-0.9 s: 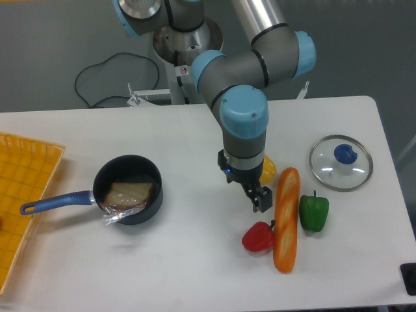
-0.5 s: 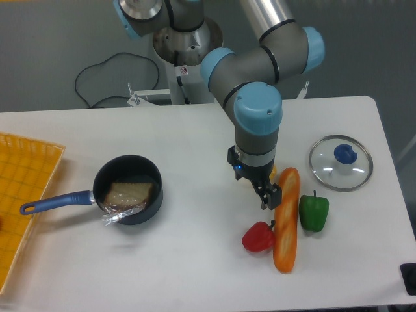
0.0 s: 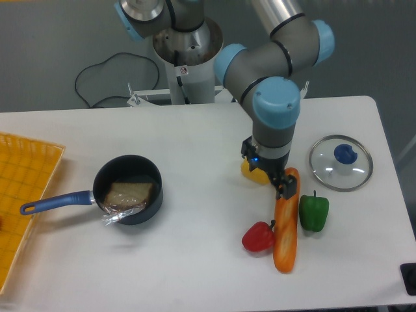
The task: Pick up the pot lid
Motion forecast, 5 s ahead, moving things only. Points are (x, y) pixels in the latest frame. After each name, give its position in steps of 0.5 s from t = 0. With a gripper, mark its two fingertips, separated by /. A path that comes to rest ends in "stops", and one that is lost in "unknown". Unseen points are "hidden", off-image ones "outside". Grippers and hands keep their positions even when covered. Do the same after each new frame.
gripper: (276, 199)/(252, 173) (298, 178)/(270, 156) (314, 164)/(284, 145) (326, 158)/(294, 141) (350, 156)/(317, 138) (358, 153)/(328, 134) (371, 163)/(340, 144) (373, 167)/(342, 148) (369, 167)/(339, 148) (363, 165)/(333, 147) (362, 166)/(333, 148)

